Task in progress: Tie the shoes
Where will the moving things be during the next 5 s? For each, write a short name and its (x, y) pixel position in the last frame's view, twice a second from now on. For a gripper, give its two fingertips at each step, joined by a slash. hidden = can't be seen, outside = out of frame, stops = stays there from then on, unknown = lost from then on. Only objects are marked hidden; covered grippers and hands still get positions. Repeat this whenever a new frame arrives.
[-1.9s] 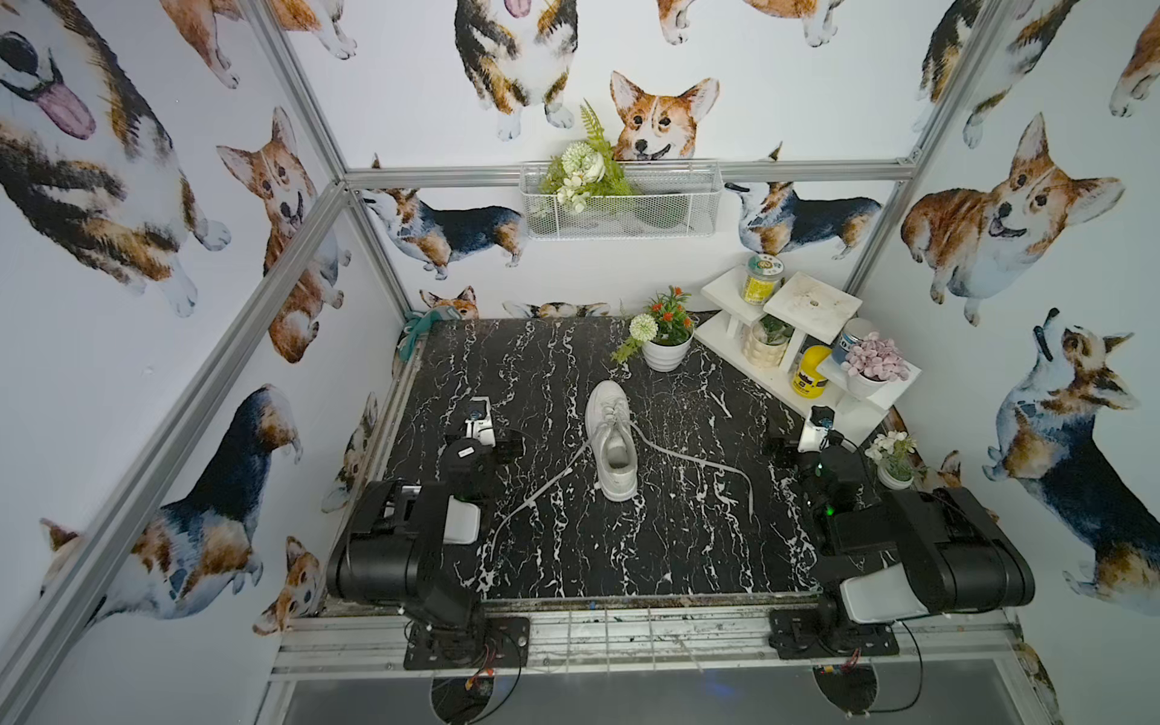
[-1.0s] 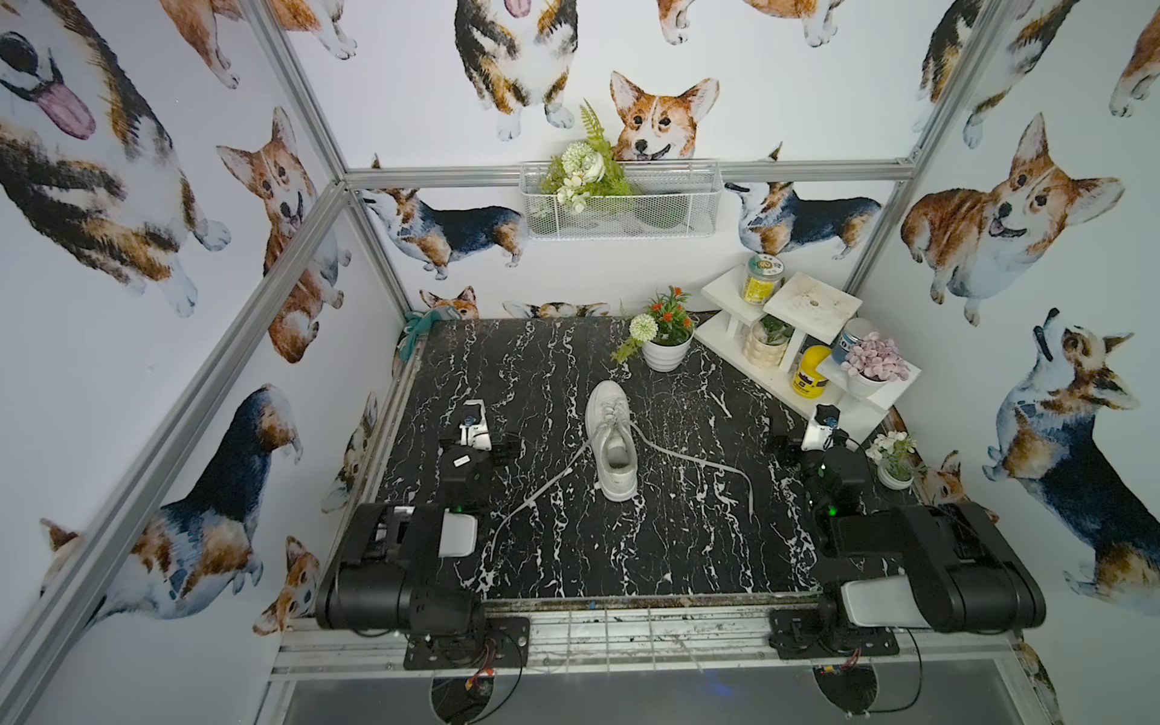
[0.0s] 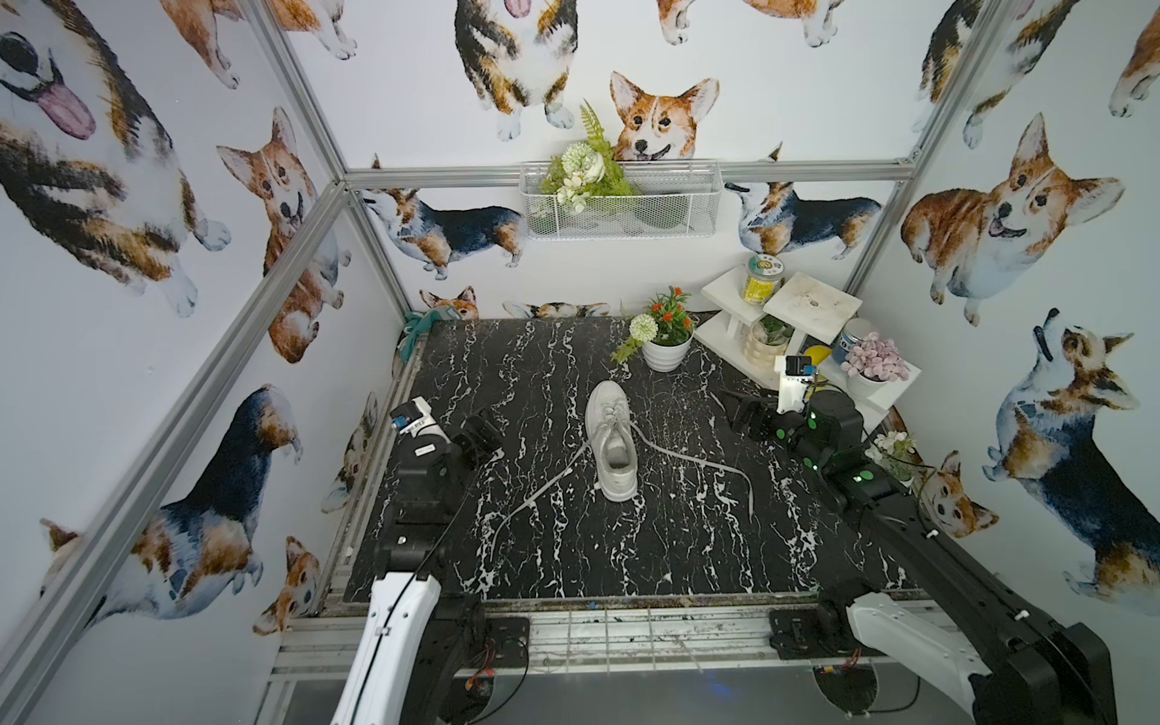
white shoelace: (542, 489) (542, 489) (542, 489) (542, 489) (542, 489) (543, 489) (549, 475) (569, 443) (598, 414) (620, 404) (623, 404)
left gripper: (477, 415)/(500, 430) (517, 457)/(542, 462) (517, 500)/(540, 500) (508, 511)/(531, 515) (500, 522)/(522, 530) (503, 521)/(514, 527) (526, 470)/(532, 473) (570, 412)/(575, 415) (616, 383)/(619, 387) (641, 377)/(643, 382) (643, 382)/(645, 386)
right gripper: (714, 397)/(738, 390) (720, 402)/(741, 393) (730, 413)/(750, 402) (730, 417)/(750, 406) (730, 421)/(750, 411) (730, 422)/(750, 411) (730, 420)/(750, 409) (714, 420)/(730, 403) (680, 414)/(693, 393) (650, 400)/(661, 381) (643, 389)/(650, 376)

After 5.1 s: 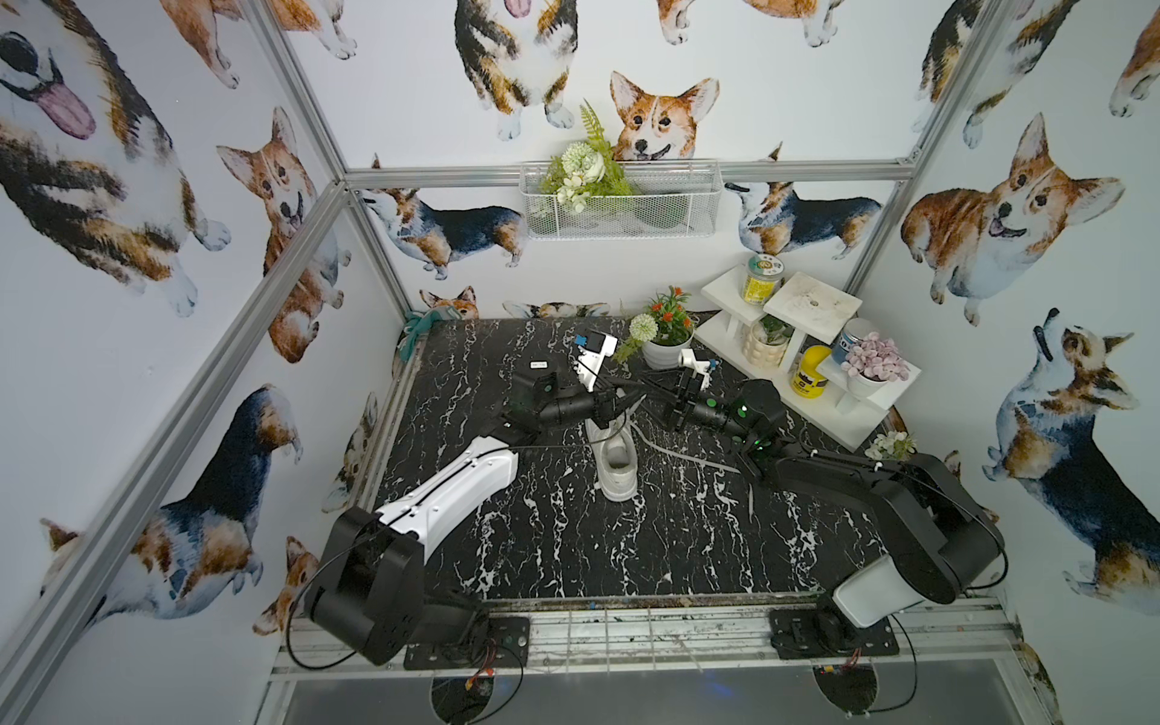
white shoelace: (623, 404) (627, 401) (632, 396) (634, 390) (639, 385) (645, 383) (634, 385) (617, 393) stops
white shoelace: (701, 462) (701, 462) (701, 462) (701, 462) (701, 462) (701, 462) (701, 462) (701, 462) (701, 462) (699, 460) (685, 446)
left gripper: (643, 382)/(645, 388) (639, 381)/(647, 397) (635, 382)/(649, 403) (636, 379)/(649, 399) (642, 376)/(650, 392) (650, 380)/(652, 386) (638, 376)/(639, 381) (627, 376)/(627, 382) stops
right gripper: (643, 386)/(649, 377) (645, 377)/(647, 373) (647, 371)/(649, 367) (649, 352)/(650, 349) (657, 344)/(658, 338) (665, 341)/(666, 335) (681, 361)/(685, 348) (718, 430)/(724, 412) (736, 496)/(740, 482) (741, 488)/(745, 483) (715, 447)/(719, 443)

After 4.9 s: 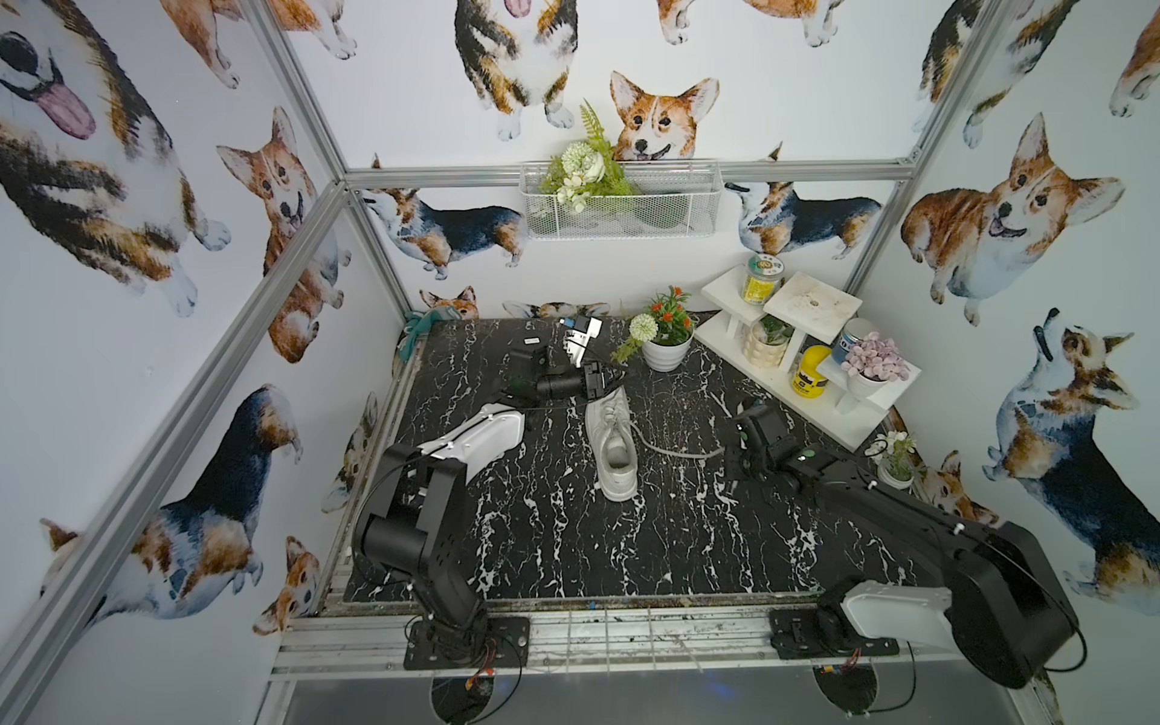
white shoelace: (692, 455) (663, 420) (647, 391) (638, 377) (633, 372) (631, 372) (629, 374) (632, 385) stops
right gripper: (730, 464)/(734, 460) (674, 402)/(676, 397) (645, 357)/(647, 352) (634, 344)/(636, 339) (627, 337)/(629, 332) (626, 334)/(627, 329) (625, 345)/(627, 340) (640, 370)/(643, 361) (652, 397)/(657, 386) (643, 399)/(647, 386) (638, 389)/(641, 376)

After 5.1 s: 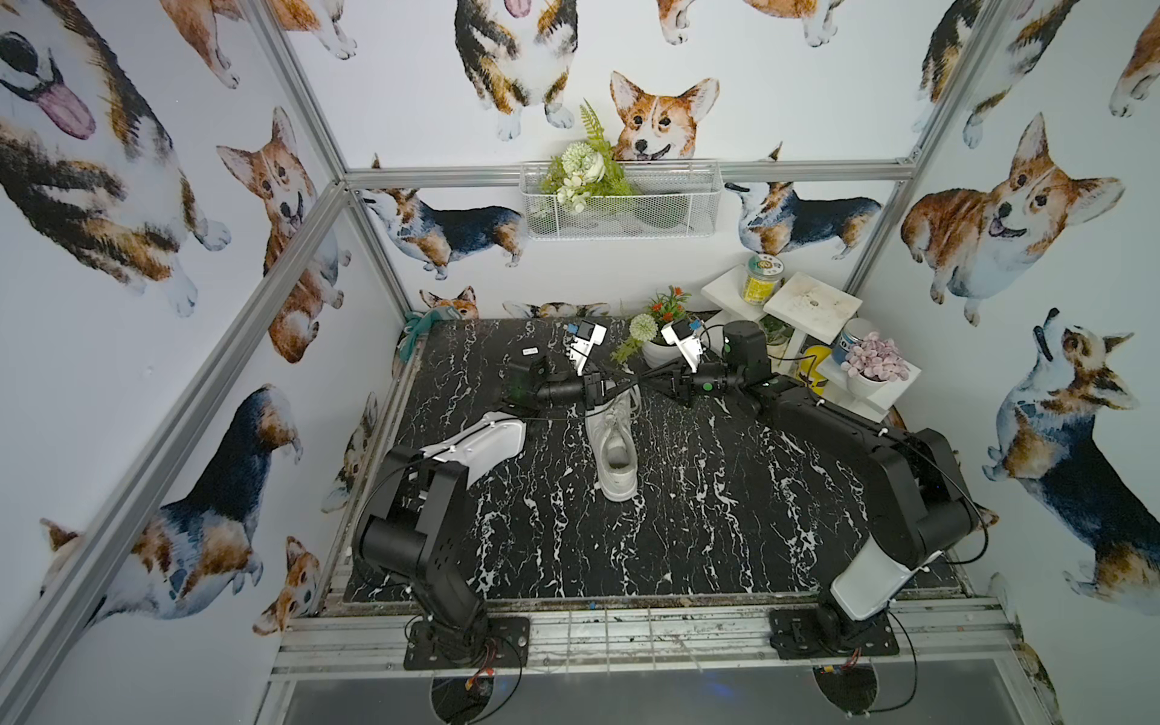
right gripper: (638, 386)/(640, 373) (634, 389)/(636, 375) (630, 391)/(631, 377) (625, 389)/(627, 379) (627, 386)/(629, 381) (634, 387)/(636, 382) (640, 391)/(642, 385) (633, 413)/(634, 398) (633, 406)/(635, 391) (639, 399)/(640, 386) (646, 393)/(647, 384)

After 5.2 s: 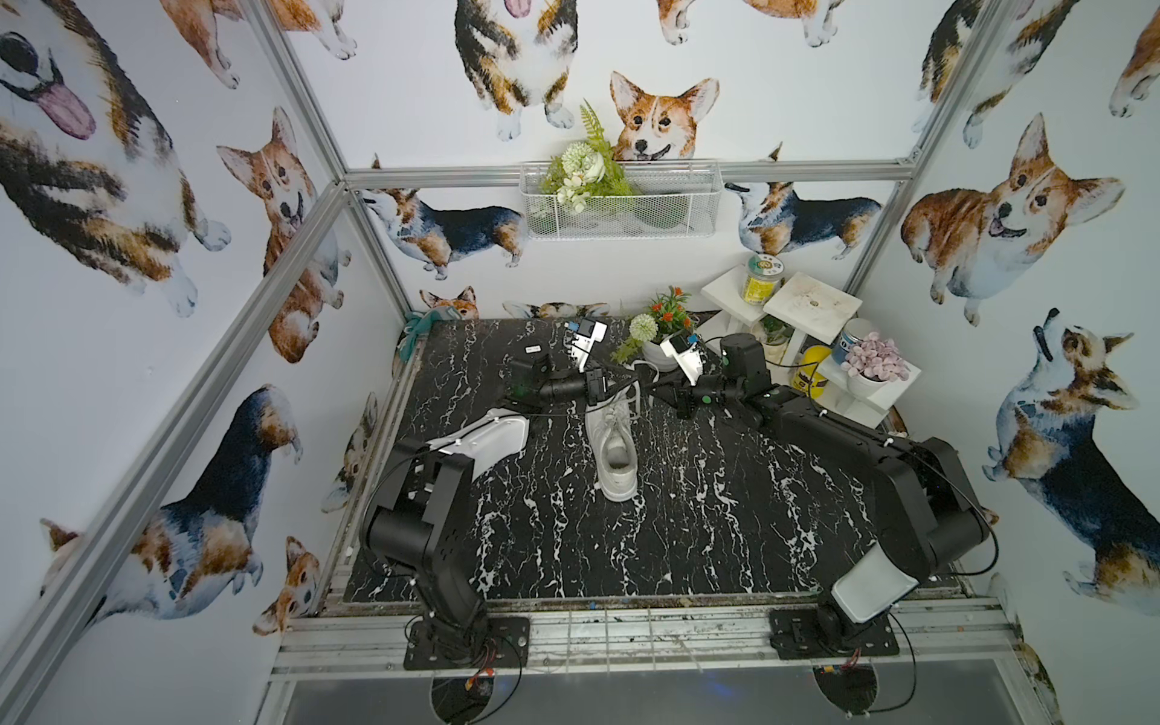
right gripper: (649, 390)/(651, 382) (639, 398)/(642, 386) (626, 400)/(629, 388) (619, 393)/(621, 386) (622, 391)/(624, 385) (628, 391)/(630, 385) (633, 390)/(635, 385) (637, 399)/(639, 394) (645, 403)/(647, 397) (640, 416)/(645, 404) (638, 428)/(646, 411)

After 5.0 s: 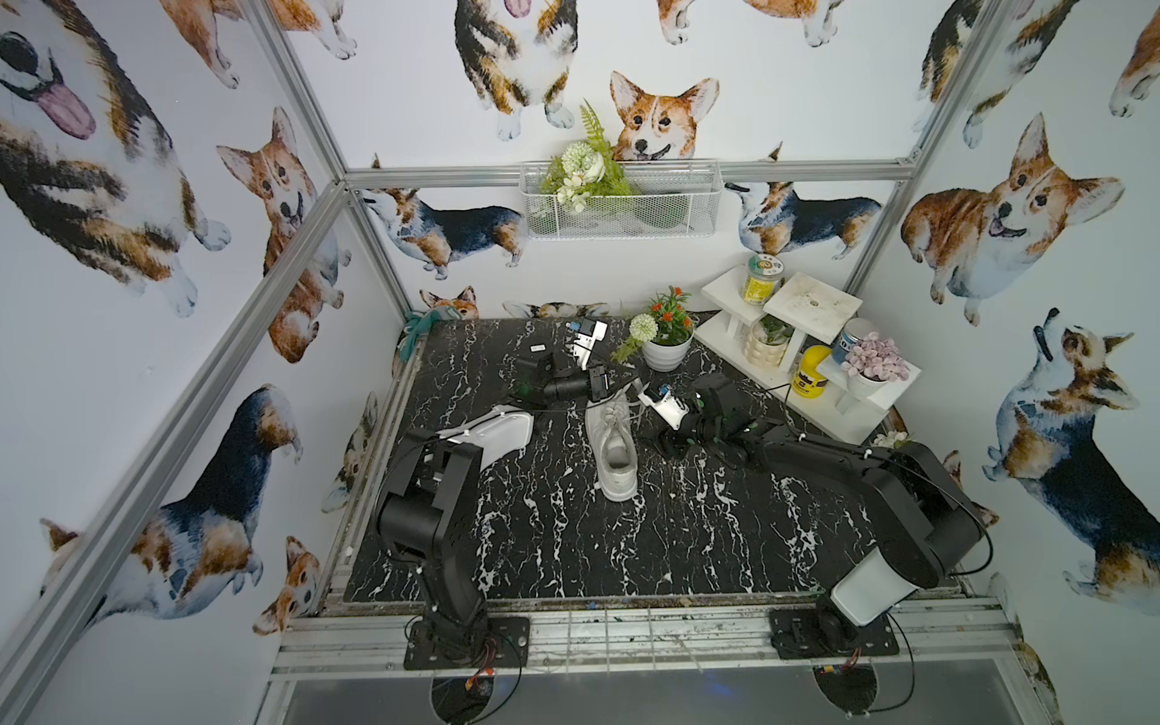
white shoelace: (618, 395) (618, 395) (618, 395) (618, 395) (618, 394) (618, 393) (618, 392) (614, 400) (610, 410) (608, 420) (607, 426)
white shoelace: (636, 401) (634, 402) (634, 402) (634, 402) (637, 403) (641, 403) (645, 404) (641, 417) (636, 432) (636, 446) (636, 455)
left gripper: (634, 373)/(634, 379) (634, 373)/(634, 379) (634, 373)/(634, 379) (634, 373)/(634, 379) (635, 372)/(635, 377) (635, 369)/(635, 375) (636, 367)/(636, 372) (626, 378)/(627, 383) (615, 392)/(617, 397) (608, 402)/(610, 407) (604, 408)/(605, 413)
right gripper: (636, 428)/(643, 410) (659, 437)/(665, 421) (640, 434)/(645, 420) (630, 428)/(634, 419) (633, 431)/(636, 425) (643, 440)/(645, 434) (652, 449)/(654, 444) (651, 460)/(652, 455) (647, 473)/(649, 468) (648, 492)/(650, 487) (649, 504)/(651, 498)

